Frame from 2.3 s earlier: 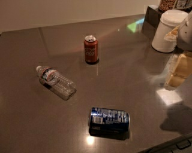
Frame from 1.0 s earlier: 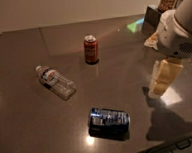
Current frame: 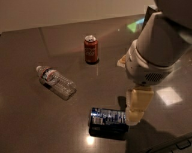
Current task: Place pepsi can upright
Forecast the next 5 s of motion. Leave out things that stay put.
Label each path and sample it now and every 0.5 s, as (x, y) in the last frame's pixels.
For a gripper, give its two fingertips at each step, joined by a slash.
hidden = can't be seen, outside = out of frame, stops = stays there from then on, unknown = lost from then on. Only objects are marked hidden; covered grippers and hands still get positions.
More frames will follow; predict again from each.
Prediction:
blue pepsi can: (109, 121) (109, 121) (109, 121) (109, 121) (109, 121) (109, 121) (108, 116) (107, 107) (107, 85) (106, 72) (110, 66)
robot gripper: (131, 123)/(118, 64) (127, 131)/(114, 72) (125, 136)/(113, 77) (125, 139)/(113, 80) (123, 143)/(112, 85) (120, 139)/(110, 93) (116, 128)/(113, 106) (116, 118)/(111, 96) (117, 94)/(108, 72) (119, 80)/(107, 58) (122, 72)/(109, 50)

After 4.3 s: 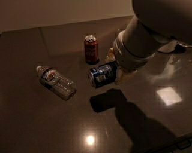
blue pepsi can: (105, 74) (109, 68) (111, 62) (112, 59) (111, 58) (108, 58) (106, 57) (102, 60) (104, 64) (107, 70) (109, 74)
robot gripper: (117, 83)/(107, 61) (121, 75)/(109, 53) (123, 67)/(110, 47) (124, 62)/(109, 44) (122, 60)/(107, 44) (118, 56)/(103, 46) (113, 51)/(98, 49) (111, 52)/(93, 52) (113, 57)/(94, 59) (117, 61)/(97, 66) (119, 64)/(99, 71)

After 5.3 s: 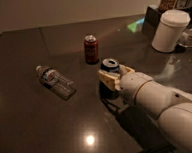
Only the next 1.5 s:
blue pepsi can: (109, 77) (109, 79) (107, 82) (106, 83)
robot gripper: (119, 66)/(100, 73) (119, 68)/(100, 75) (116, 71)/(97, 79) (124, 68)/(89, 87)

